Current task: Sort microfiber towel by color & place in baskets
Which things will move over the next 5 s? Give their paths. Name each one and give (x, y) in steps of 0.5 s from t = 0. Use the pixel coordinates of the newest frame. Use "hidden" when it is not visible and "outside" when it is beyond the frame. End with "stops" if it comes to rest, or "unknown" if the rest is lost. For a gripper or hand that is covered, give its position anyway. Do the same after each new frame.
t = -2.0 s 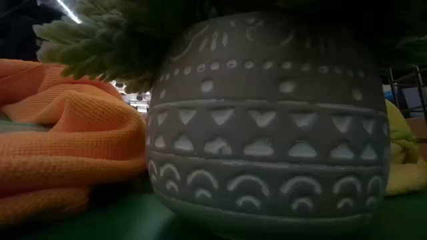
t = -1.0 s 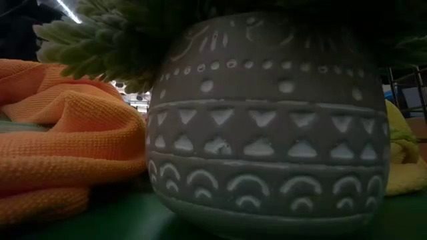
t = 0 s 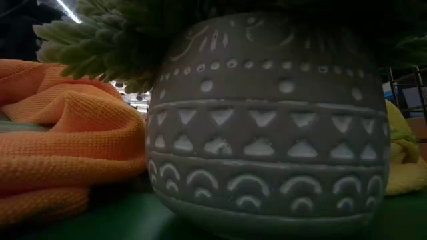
yellow microfiber towel: (390, 127) (390, 127) (390, 127) (390, 127) (390, 127) (390, 127) (390, 127) (388, 122) (380, 105) hidden hidden

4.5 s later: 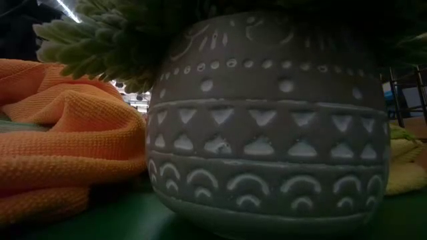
yellow microfiber towel: hidden hidden (404, 97) (405, 101) (406, 106) (407, 110) stops

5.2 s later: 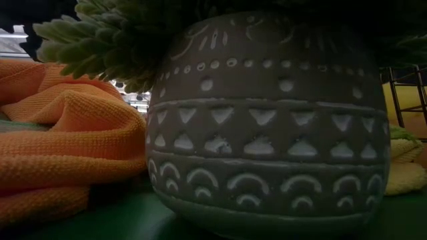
orange microfiber towel: hidden hidden hidden hidden hidden (83, 37) (95, 72) hidden hidden hidden hidden

